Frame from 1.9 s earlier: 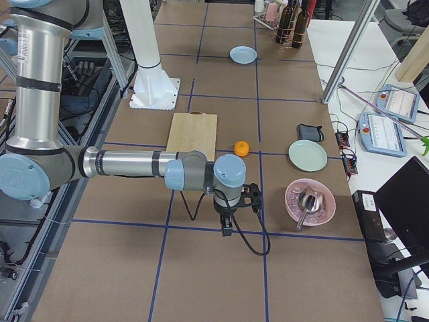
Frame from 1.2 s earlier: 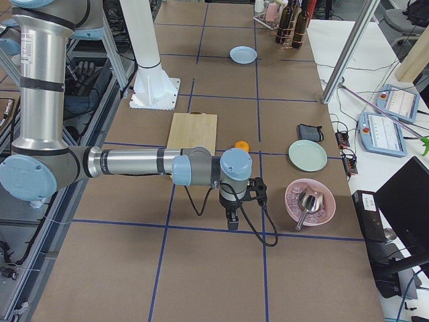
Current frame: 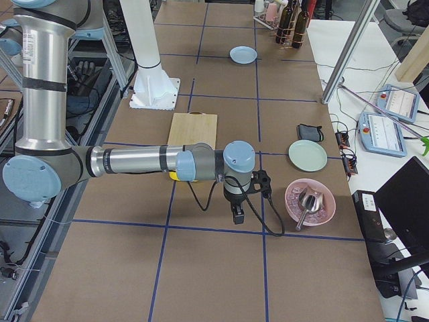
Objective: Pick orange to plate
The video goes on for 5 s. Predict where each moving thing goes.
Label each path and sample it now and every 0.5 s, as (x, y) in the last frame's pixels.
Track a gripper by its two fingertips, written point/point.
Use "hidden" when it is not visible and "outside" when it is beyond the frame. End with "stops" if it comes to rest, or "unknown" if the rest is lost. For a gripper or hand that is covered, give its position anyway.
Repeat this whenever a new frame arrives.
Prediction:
light blue plate: (243, 55) (243, 55) (243, 55) (244, 55) (244, 56) (246, 61) (250, 69) (251, 77) (249, 86) (246, 95) (246, 95)
robot's left gripper: outside (250, 4)/(245, 9) (244, 29)/(244, 32) (244, 43)/(244, 46) (243, 48)/(244, 49) (244, 47)/(244, 47) (250, 53)/(250, 53) (247, 76)/(248, 76) (244, 82)/(244, 83) (243, 72)/(243, 77) (252, 38)/(248, 45)

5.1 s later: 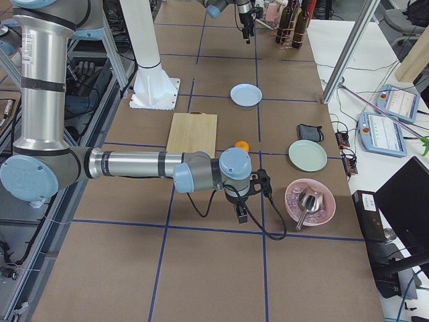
robot's left gripper: (254, 29)/(250, 35) outside/(248, 4) outside stops
robot's right gripper: (235, 194)/(242, 217) (238, 188)/(245, 210) (244, 175)/(253, 196) (247, 154)/(255, 172) (243, 135)/(249, 150) (238, 138)/(244, 151) (238, 141)/(243, 154) (241, 144)/(247, 156) stops

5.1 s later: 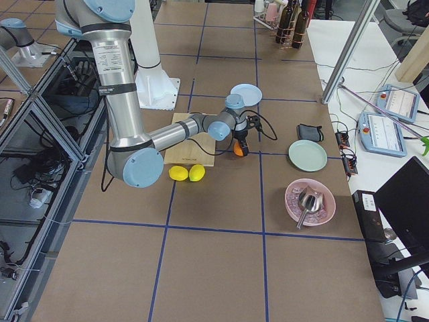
orange fruit: (241, 148) (244, 109) (246, 91) stops
robot's right gripper: (241, 143)/(245, 154) (247, 111)/(249, 121) (248, 81)/(249, 89) (248, 85)/(248, 91) (246, 91)/(245, 97) (246, 92)/(245, 98) (247, 88)/(246, 96) (258, 81)/(259, 90) (265, 88)/(271, 99) (262, 128)/(271, 142) (245, 172)/(249, 191)

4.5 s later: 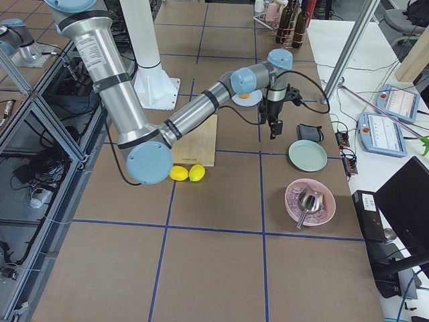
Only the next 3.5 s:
robot's right gripper: (261, 131)/(270, 145) (243, 174)/(247, 193) (226, 194)/(229, 215) (223, 195)/(226, 216) stops

